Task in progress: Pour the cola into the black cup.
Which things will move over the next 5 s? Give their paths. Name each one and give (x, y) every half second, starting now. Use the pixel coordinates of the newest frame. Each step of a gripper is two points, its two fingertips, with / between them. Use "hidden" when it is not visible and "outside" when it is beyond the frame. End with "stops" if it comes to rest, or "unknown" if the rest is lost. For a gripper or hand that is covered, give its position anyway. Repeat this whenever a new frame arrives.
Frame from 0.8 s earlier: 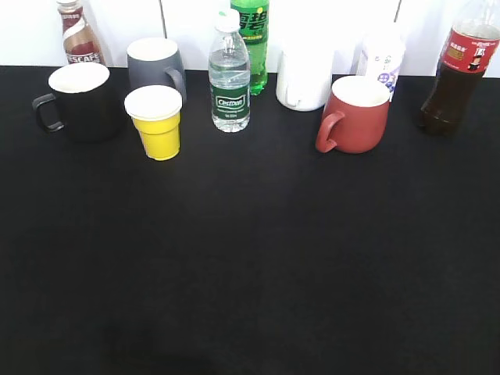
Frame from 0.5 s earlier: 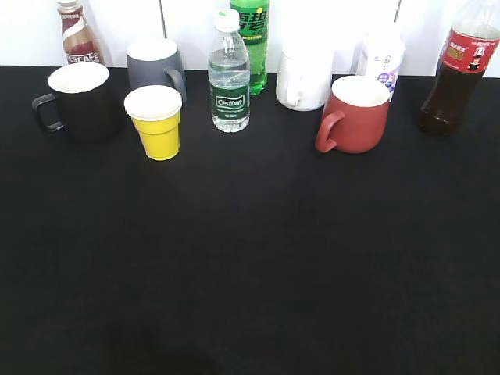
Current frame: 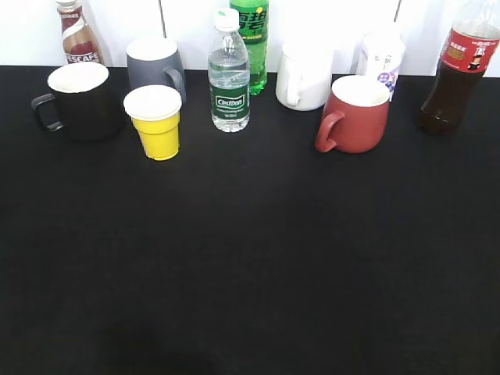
black mug with white interior: (82, 102) (82, 103) (87, 116) (91, 129) (96, 137) (99, 138) (106, 146) (121, 161) (136, 177) (144, 186) (145, 188)
cola bottle with red label: (462, 64) (462, 64) (462, 64) (462, 64) (462, 64) (464, 64) (432, 66) (363, 70) (293, 74) (255, 74) (255, 71)
robot's left gripper: outside (20, 124)/(45, 123) (51, 99)/(53, 99) (32, 73)/(34, 73) (74, 99)/(76, 100) (73, 99)/(75, 100) (74, 99)/(76, 100) (119, 119)/(121, 120) (128, 132)/(130, 133) stops
robot's right gripper: outside outside outside outside (475, 112)/outside (439, 88)/(480, 92) (450, 73)/(476, 71) (283, 100)/(306, 74) (287, 86)/(296, 51) (296, 55)/(301, 19) (299, 50)/(304, 14)

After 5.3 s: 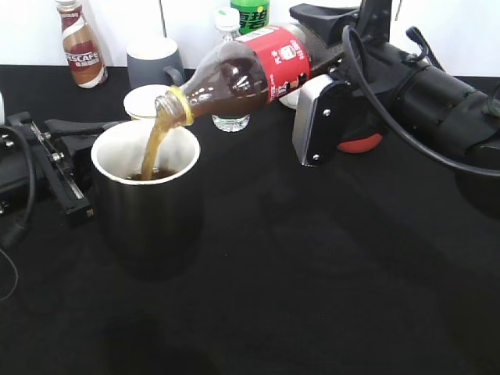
black mug with white interior: (145, 189) (145, 186) (79, 100) (54, 81) (90, 99) stops
cola bottle with red label: (255, 69) (280, 39) (397, 48) (452, 47) (457, 44) (459, 46) (450, 61) (446, 63) stops
robot's left gripper: (130, 134)/(132, 135) (128, 132)/(130, 133) (33, 74)/(35, 75) (20, 76)/(22, 76) (53, 90)/(67, 91) outside/(14, 70) (6, 74)/(32, 75) (21, 126)/(50, 128) outside outside outside
robot's right gripper: (299, 49)/(304, 14) (289, 65)/(308, 32) (362, 70)/(392, 67) (420, 60)/(452, 60) (421, 59)/(453, 59) outside (423, 90)/(448, 89) (437, 124)/(481, 122) outside outside outside

